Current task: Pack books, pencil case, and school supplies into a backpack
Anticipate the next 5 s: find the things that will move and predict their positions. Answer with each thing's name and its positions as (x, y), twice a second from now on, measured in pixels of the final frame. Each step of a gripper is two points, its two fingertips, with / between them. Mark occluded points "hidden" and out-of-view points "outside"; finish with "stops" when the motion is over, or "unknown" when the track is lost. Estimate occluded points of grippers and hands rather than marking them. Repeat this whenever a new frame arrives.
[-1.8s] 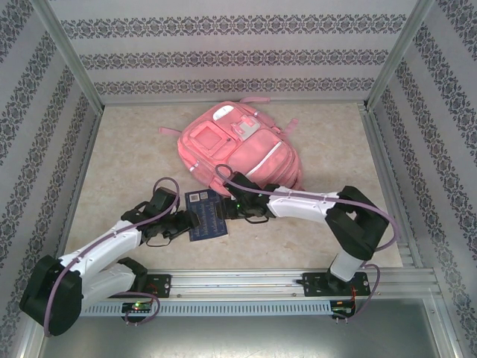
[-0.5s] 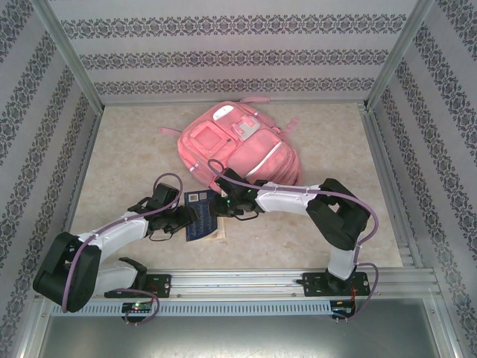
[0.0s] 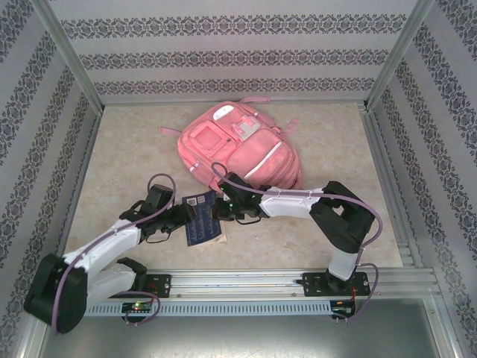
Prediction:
dark blue book: (203, 219) (208, 207) (222, 180) (223, 173) (224, 166) (225, 159) (224, 147) (228, 145) (269, 148) (288, 164) (308, 180)
robot's left gripper: (185, 221)/(196, 215) (174, 200)/(187, 194) (191, 190)/(203, 189) (206, 188)/(216, 187) (222, 178)/(222, 178) (217, 163)/(217, 162) (217, 151)/(217, 150) (221, 152)/(221, 152) (235, 150)/(238, 146) (261, 151)/(270, 150) (267, 164)/(276, 164)
robot's right gripper: (212, 215)/(213, 215) (214, 204)/(215, 204) (231, 181)/(232, 181) (239, 183)/(239, 183) (242, 178)/(243, 178) (254, 174)/(263, 181) (242, 171)/(246, 178) (241, 156)/(243, 161) (279, 159)/(280, 160) (320, 189)/(322, 190) (322, 194)/(324, 195)

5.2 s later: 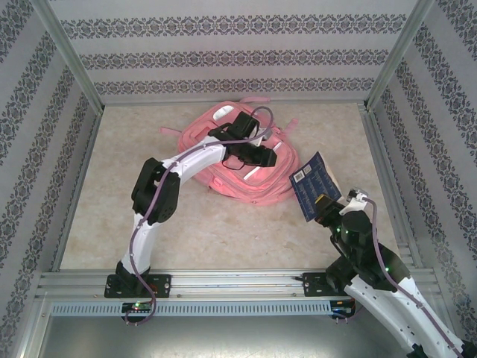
dark blue book: (315, 186) (308, 185) (300, 184) (276, 171) hidden hidden hidden hidden hidden hidden hidden
robot's left gripper: (270, 163)/(278, 164) (269, 156)/(269, 156) (250, 129)/(251, 129) (252, 130)/(252, 130) (252, 130)/(252, 130) (254, 131)/(254, 131) (260, 141)/(260, 141) (266, 172)/(266, 172) (281, 160)/(283, 159) (250, 151)/(260, 146) (198, 148)/(208, 142)
robot's right gripper: (320, 195)/(322, 196) (323, 195)/(325, 196) (307, 190)/(308, 191) (280, 175)/(280, 176) (261, 159)/(262, 161) (269, 161)/(278, 171) (304, 174)/(314, 183) (308, 191)/(318, 198) (287, 188)/(297, 190) (247, 213)/(257, 209) (220, 214)/(232, 210)

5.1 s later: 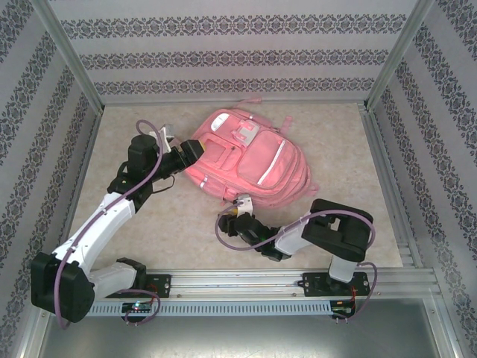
robot's left gripper: (197, 153)/(206, 146) (197, 153)/(205, 146) (196, 152)/(203, 145) (193, 153)/(200, 145) (191, 172)/(201, 161) (195, 188)/(205, 177) (201, 180)/(206, 175) (201, 180)/(205, 175) (201, 180)/(206, 175) (202, 179)/(206, 174) (202, 174)/(206, 170)
robot's right gripper: (220, 213)/(231, 210) (220, 206)/(231, 205) (219, 201)/(227, 201) (220, 198)/(223, 198) (225, 199)/(226, 199) (226, 200)/(228, 200) (229, 202)/(230, 201) (238, 208)/(239, 208) (235, 211)/(239, 210) (238, 211)/(238, 211) (249, 215)/(250, 215)

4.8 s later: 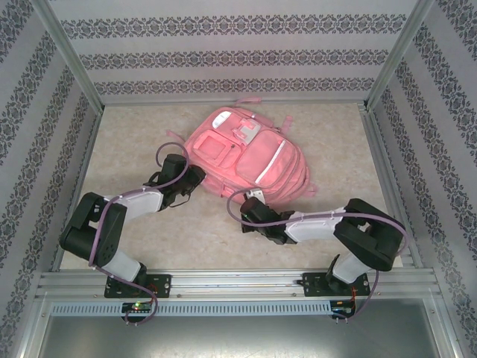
pink backpack: (247, 157) (251, 157) (246, 156) (246, 156) (244, 156) (241, 157) (237, 157) stops
robot's left gripper: (202, 177)/(205, 173) (199, 166)/(205, 160) (202, 181)/(210, 173) (209, 193)/(215, 186) (216, 188)/(217, 187) (209, 185)/(210, 184) (194, 171)/(198, 166) (191, 189)/(198, 180) (205, 196)/(210, 189) (208, 192)/(208, 192) (205, 191)/(205, 191)
robot's right gripper: (245, 214)/(245, 214) (249, 215)/(250, 215) (229, 214)/(230, 214) (226, 213)/(226, 213) (226, 214)/(226, 214) (236, 217)/(237, 217) (231, 218)/(232, 218) (212, 211)/(213, 211) (212, 211)/(213, 211) (217, 212)/(218, 212) (232, 215)/(233, 215)

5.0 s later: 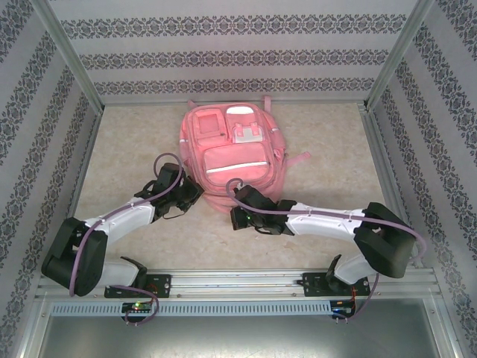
pink backpack: (233, 157) (231, 155) (229, 153) (228, 152) (227, 152) (226, 153) (222, 153) stops
robot's left gripper: (205, 191)/(205, 191) (196, 184)/(196, 184) (179, 186)/(187, 175) (202, 194)/(207, 187) (201, 189)/(202, 188) (195, 187)/(195, 187) (176, 185)/(182, 177) (191, 199)/(199, 189) (198, 194)/(198, 194) (197, 193)/(197, 193) (190, 195)/(197, 186)
robot's right gripper: (232, 215)/(233, 215) (239, 216)/(239, 215) (218, 207)/(219, 207) (217, 207)/(217, 206) (223, 208)/(223, 208) (234, 205)/(235, 204) (219, 206)/(220, 205) (210, 205)/(210, 205) (210, 205)/(211, 205) (220, 206)/(220, 206) (229, 202)/(229, 202)

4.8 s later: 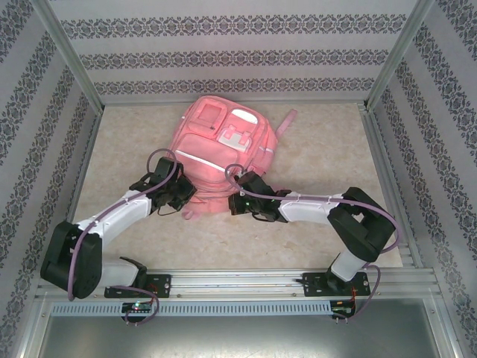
pink backpack: (220, 153) (219, 153) (218, 152) (217, 152) (216, 152) (215, 153) (213, 155) (214, 156) (226, 164) (244, 176) (250, 178)
robot's left gripper: (196, 191)/(197, 191) (196, 199)/(204, 190) (200, 200)/(205, 194) (200, 193)/(200, 193) (195, 193)/(195, 193) (193, 195)/(193, 195) (189, 197)/(189, 197) (190, 198)/(190, 198) (221, 205)/(221, 204) (256, 227)/(256, 227) (259, 228)/(275, 226)
robot's right gripper: (229, 201)/(230, 201) (222, 204)/(223, 204) (213, 204)/(214, 204) (218, 205)/(218, 205) (225, 203)/(225, 203) (230, 203)/(230, 203) (240, 202)/(240, 201) (248, 197)/(249, 197) (257, 190)/(269, 190) (290, 183)/(301, 187) (305, 185)/(313, 191)

